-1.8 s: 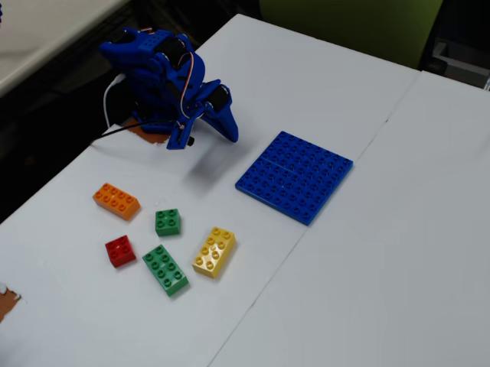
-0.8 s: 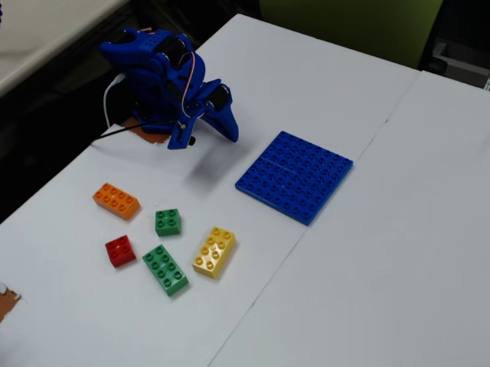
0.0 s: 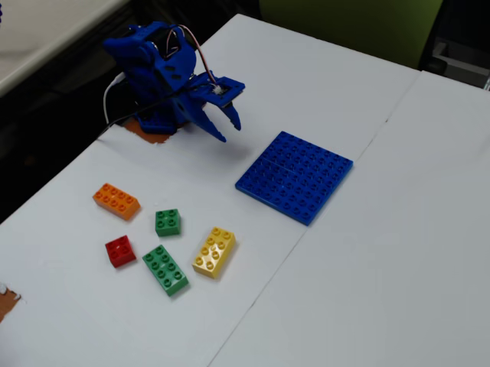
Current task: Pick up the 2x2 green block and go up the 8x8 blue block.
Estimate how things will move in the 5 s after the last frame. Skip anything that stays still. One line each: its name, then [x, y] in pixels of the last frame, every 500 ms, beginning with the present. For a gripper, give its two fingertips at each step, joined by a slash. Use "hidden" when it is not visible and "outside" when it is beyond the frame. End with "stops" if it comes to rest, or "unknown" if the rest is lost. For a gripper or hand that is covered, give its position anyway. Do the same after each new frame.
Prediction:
green 2x2 block: [168, 222] [168, 222] [168, 222] [168, 222] [168, 222] [167, 223] [160, 203] [174, 147] [231, 77] [295, 64] [307, 101]
blue robot gripper: [225, 141]/[239, 129] [184, 142]/[219, 131] [158, 196]/[201, 189] [144, 211]/[185, 204] [149, 222]/[185, 215] [152, 224]/[182, 217] [148, 206]/[172, 197] [162, 153]/[184, 139] [219, 88]/[237, 65] [284, 77]/[297, 52] [295, 112]/[308, 91]

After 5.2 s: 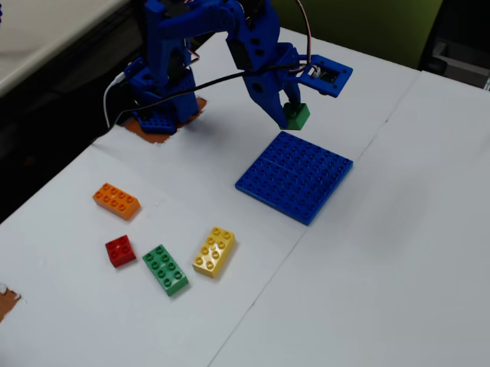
green 2x2 block: [296, 116] [296, 138] [294, 139] stops
blue robot gripper: [283, 127]/[296, 107] [286, 146]/[298, 128] [283, 148]/[296, 131] stops

